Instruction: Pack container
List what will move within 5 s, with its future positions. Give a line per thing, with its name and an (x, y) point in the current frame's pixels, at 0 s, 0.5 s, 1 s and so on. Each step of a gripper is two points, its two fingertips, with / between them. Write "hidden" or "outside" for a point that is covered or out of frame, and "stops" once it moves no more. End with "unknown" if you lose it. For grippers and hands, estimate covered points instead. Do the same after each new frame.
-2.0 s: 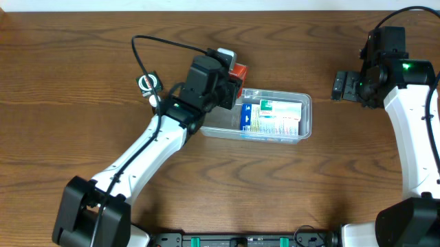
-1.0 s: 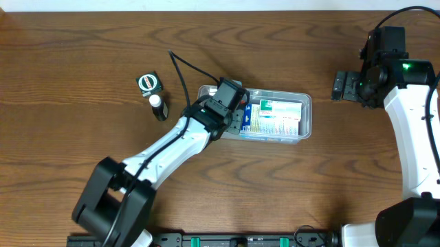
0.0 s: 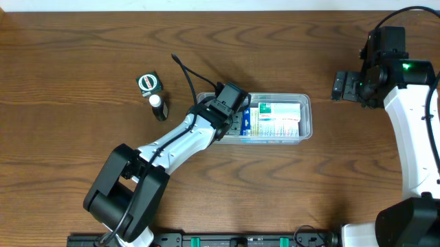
robot's left gripper: (222, 119)/(235, 121) (220, 117)/(238, 120) (217, 117)/(241, 120) (215, 105)/(242, 109) (157, 81)/(194, 83) (115, 45)/(152, 40) (126, 64)/(157, 56) (128, 81)/(156, 72) (135, 90)/(162, 80) (136, 91)/(163, 81) (133, 96)/(158, 83)

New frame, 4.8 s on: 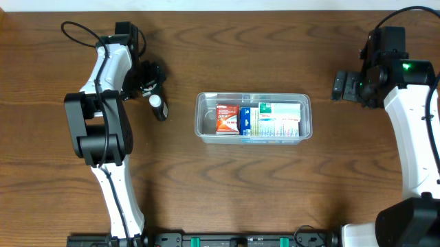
dark green box with white ring: (148, 84) (147, 85) (144, 86) (143, 88) (142, 95) (130, 75) (172, 97) (218, 106) (231, 116) stops
robot's left gripper: (134, 96)/(160, 83) (134, 94)/(156, 82) (135, 92)/(154, 81) (136, 92)/(151, 83) (134, 98)/(151, 90) (120, 77)/(141, 69) (162, 94)/(185, 92) (208, 104)/(232, 103) (221, 114)/(243, 112) (222, 118)/(243, 117) (219, 119)/(240, 119)

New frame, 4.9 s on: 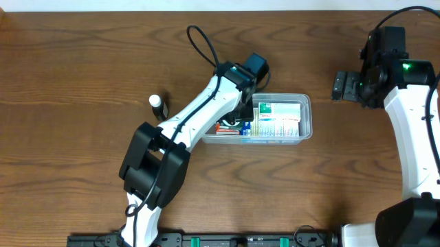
robot's left gripper: (221, 118)/(241, 118) (220, 117)/(240, 117) (217, 117)/(237, 117) (215, 116)/(239, 117) (217, 117)/(241, 117) (214, 118)/(245, 118) (212, 113)/(245, 115) (173, 90)/(213, 91) (125, 89)/(162, 83) (138, 98)/(171, 94) (140, 104)/(169, 99)

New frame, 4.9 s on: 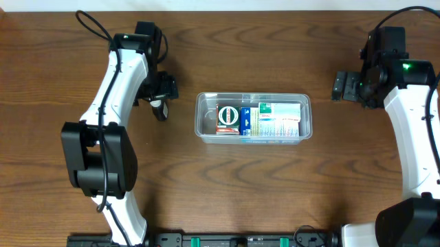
small dark bottle with white cap: (158, 108) (158, 108) (158, 108) (159, 108) (157, 110) (176, 109) (196, 107) (206, 109) stops
robot's left gripper: (139, 103)/(170, 99) (146, 106)/(167, 104) (151, 106)/(163, 105) (153, 105)/(161, 104) (150, 107)/(158, 106) (164, 96)/(174, 95) (190, 102)/(199, 102) (203, 104)/(212, 105) stops

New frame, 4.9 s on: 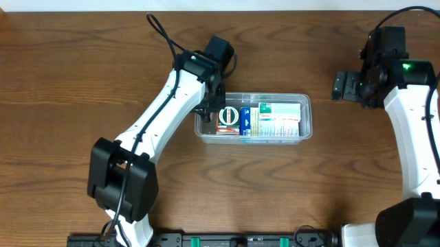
robot's left gripper: (202, 106)/(210, 106) (203, 107)/(211, 107) (203, 108)/(211, 107) (203, 108)/(211, 108) (202, 110)/(212, 110) (200, 111)/(215, 110) (199, 114)/(214, 112) (199, 113)/(214, 112) (198, 109)/(214, 108) (174, 109)/(212, 108) (144, 123)/(188, 123)

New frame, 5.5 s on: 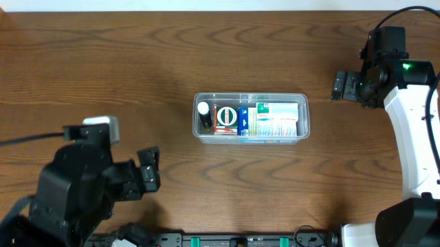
robot's left gripper: (109, 152)/(156, 149) (118, 124)/(157, 125) (124, 129)/(161, 135) (126, 132)/(163, 137) (125, 138)/(161, 141) stops
robot's right gripper: (338, 91)/(376, 97) (338, 91)/(376, 97) (338, 91)/(376, 97) (338, 91)/(376, 97) (338, 91)/(376, 97) (338, 91)/(376, 97) (347, 90)/(389, 98) (345, 132)/(386, 141) (326, 132)/(365, 129) (323, 133)/(361, 129) (323, 137)/(359, 138)

